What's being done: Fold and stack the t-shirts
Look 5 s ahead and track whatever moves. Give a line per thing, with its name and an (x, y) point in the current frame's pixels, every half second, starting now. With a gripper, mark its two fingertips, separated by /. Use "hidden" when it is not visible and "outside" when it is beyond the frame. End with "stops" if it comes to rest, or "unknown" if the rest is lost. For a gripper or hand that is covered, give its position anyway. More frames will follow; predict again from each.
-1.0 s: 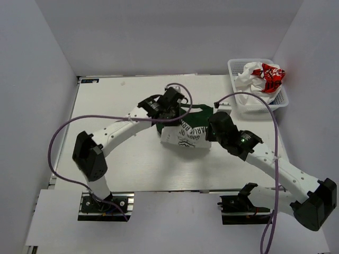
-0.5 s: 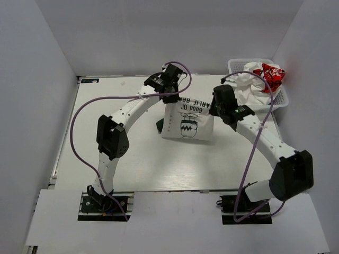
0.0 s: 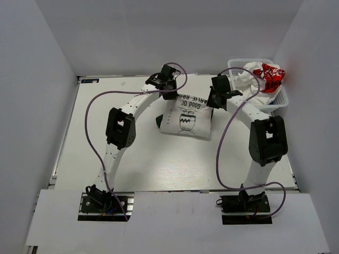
white and green Charlie Brown t-shirt: (187, 116) (188, 114) (187, 114) (187, 114) (187, 114) (187, 114) (184, 115) (153, 103) (121, 93) (104, 91) (100, 92)
robot's left gripper: (175, 98)/(175, 98) (168, 92)/(182, 90) (177, 102)/(190, 99) (175, 117)/(188, 113) (164, 113)/(178, 110) (165, 119)/(175, 116) (169, 119)/(169, 119) (138, 100)/(138, 100) (105, 95)/(105, 95) (85, 92)/(85, 92) (74, 95)/(87, 93)
robot's right gripper: (211, 104)/(211, 104) (203, 94)/(217, 98) (192, 106)/(204, 109) (193, 122)/(204, 126) (197, 113)/(207, 115) (199, 116)/(210, 119) (200, 116)/(212, 119) (201, 117)/(214, 120) (204, 112)/(216, 115) (206, 111)/(219, 114) (208, 109)/(223, 111)

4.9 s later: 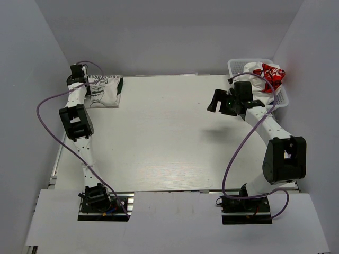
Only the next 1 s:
robot's left gripper: (77, 95)/(85, 94) (67, 86)/(82, 81) (129, 123)/(143, 118)
robot's right gripper: (208, 109)/(222, 111) (213, 103)/(228, 106) (214, 125)/(228, 129)

